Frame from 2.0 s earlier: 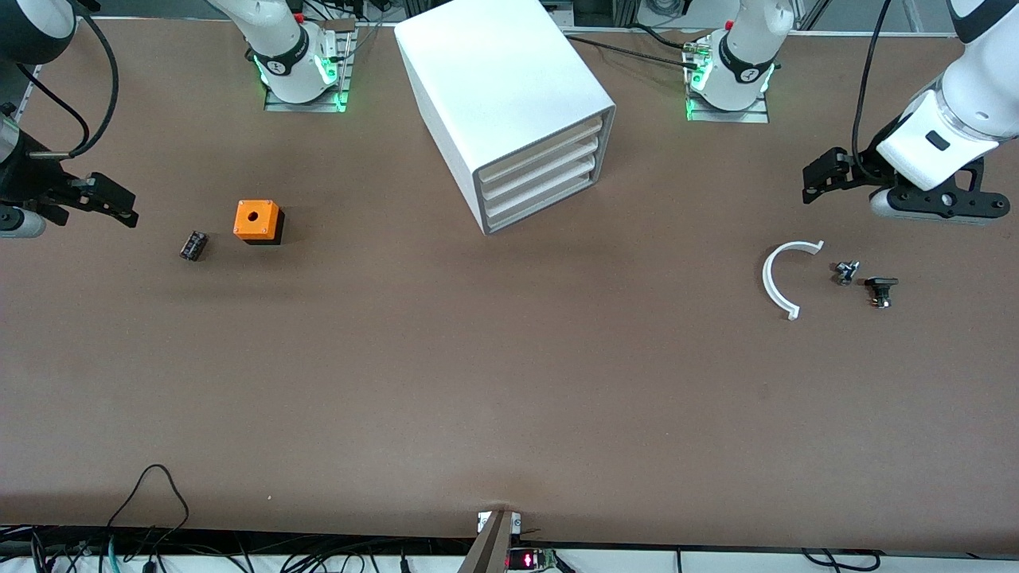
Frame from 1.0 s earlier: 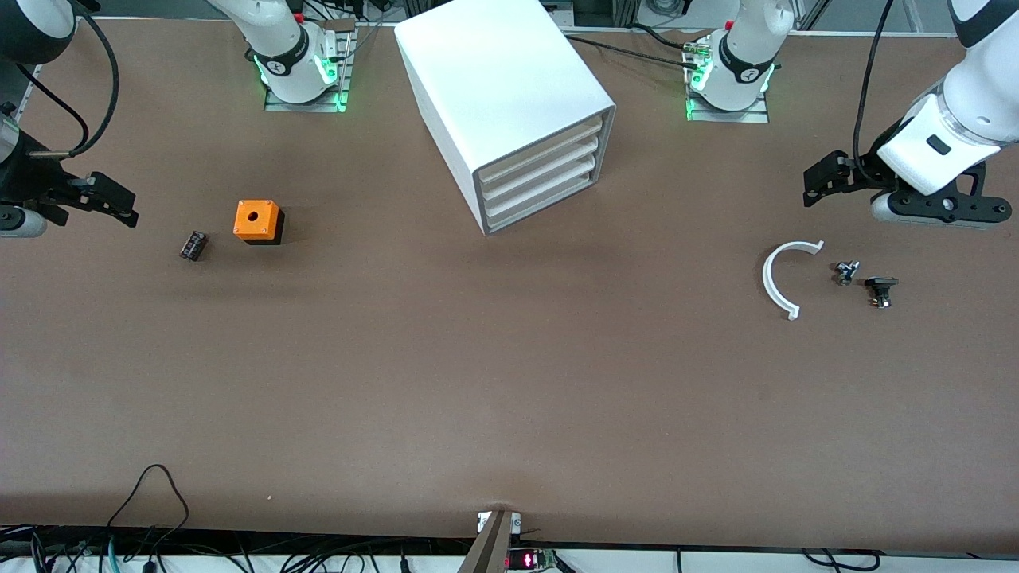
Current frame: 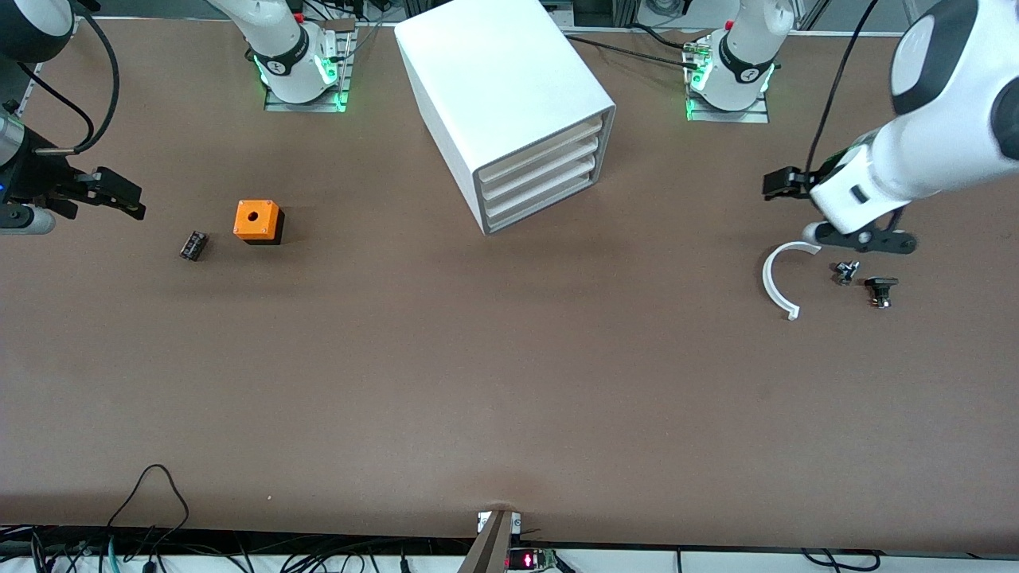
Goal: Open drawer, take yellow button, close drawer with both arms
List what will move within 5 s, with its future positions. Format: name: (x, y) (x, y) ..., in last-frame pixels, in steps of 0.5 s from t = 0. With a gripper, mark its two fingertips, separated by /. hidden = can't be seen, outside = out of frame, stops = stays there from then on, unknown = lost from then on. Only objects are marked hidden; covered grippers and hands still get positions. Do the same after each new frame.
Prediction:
white drawer: (517, 96) (517, 96) (517, 96) (517, 96) (517, 96) (528, 116) (544, 145) (559, 174) (565, 184) stops
yellow button with black body: hidden hidden hidden hidden hidden hidden (553, 177) (561, 192) (568, 202) stops
robot's left gripper: (768, 194)/(823, 201) (656, 168)/(691, 178) (593, 139)/(621, 150) (582, 136)/(608, 150) (580, 133)/(597, 156) (570, 126)/(582, 147) (577, 147)/(580, 154) (620, 209)/(622, 213) (634, 228)/(648, 248) (722, 235)/(752, 270) (827, 193)/(882, 219)
robot's right gripper: (77, 213)/(139, 214) (76, 205)/(139, 206) (78, 202)/(140, 203) (82, 203)/(145, 203) (88, 208)/(152, 207) (129, 224)/(188, 219) (176, 241)/(232, 231) (249, 258)/(303, 238) (360, 254)/(403, 214) (480, 251)/(502, 201) (544, 235)/(543, 186)

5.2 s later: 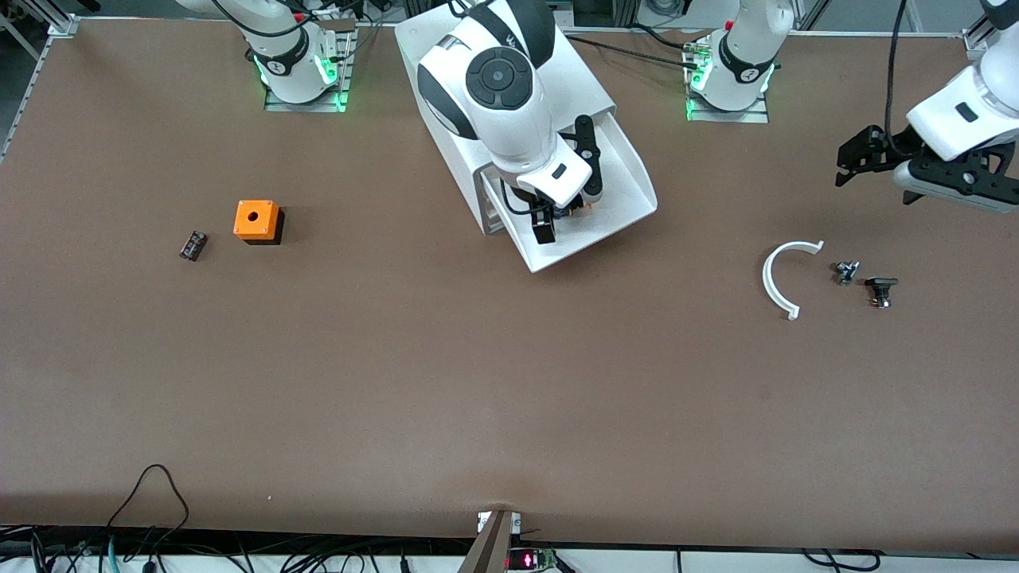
white drawer: (565, 185) (565, 185) (565, 185) (565, 185) (565, 185) (565, 185) (565, 185) (565, 185) (565, 185) (555, 166) (538, 133)
yellow button with black body: (568, 202) (568, 202) (568, 202) (567, 208) (566, 215) (488, 253) (357, 314) (291, 320) (269, 307) (259, 298) (261, 294)
robot's left gripper: (839, 182)/(900, 199) (829, 188)/(890, 195) (836, 190)/(897, 195) (836, 190)/(898, 195) (837, 191)/(899, 195) (845, 201)/(907, 205) (820, 206)/(879, 212) (696, 242)/(749, 239) (619, 265)/(662, 255) (580, 232)/(622, 223) (555, 182)/(598, 175)
robot's right gripper: (548, 236)/(543, 189) (551, 236)/(542, 191) (561, 230)/(551, 189) (566, 227)/(561, 208) (571, 225)/(567, 206) (489, 272)/(496, 250) (338, 321)/(356, 304) (265, 311)/(283, 300) (252, 297)/(271, 291) (245, 281)/(262, 277) (233, 287)/(265, 280)

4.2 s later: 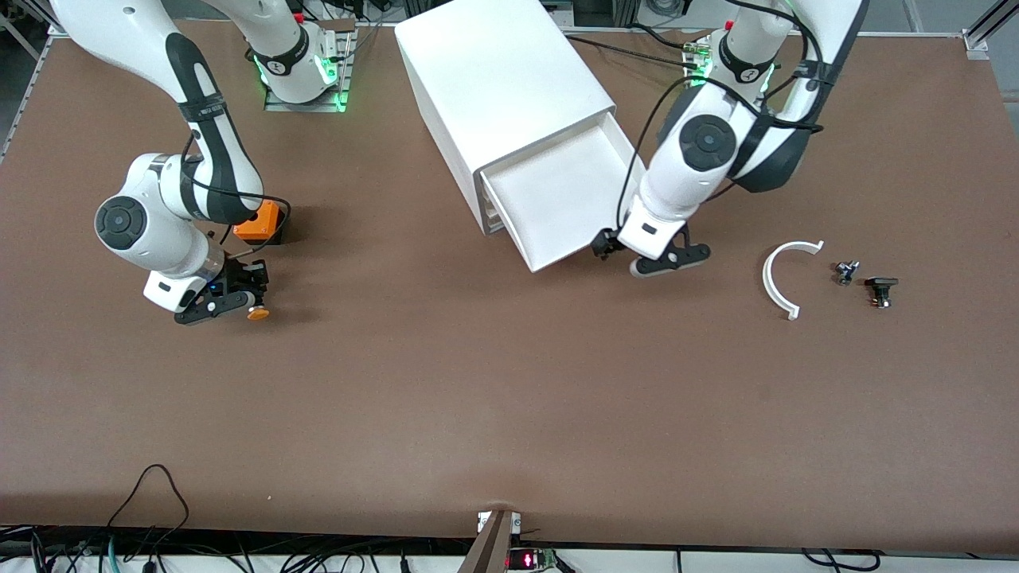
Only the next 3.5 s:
white drawer: (565, 185) (548, 152) (531, 120) (517, 96) stops
robot's left gripper: (604, 255)/(646, 245) (571, 211)/(613, 201) (550, 173)/(592, 168) (549, 168)/(591, 163) (594, 213)/(637, 208) (768, 242)/(818, 242) (826, 194)/(887, 196) (821, 193)/(881, 195)
robot's right gripper: (242, 293)/(260, 287) (245, 281)/(262, 277) (223, 290)/(266, 281) (211, 303)/(259, 290) (215, 294)/(270, 281) (124, 280)/(185, 273) (64, 209)/(128, 211) (57, 174)/(121, 176)

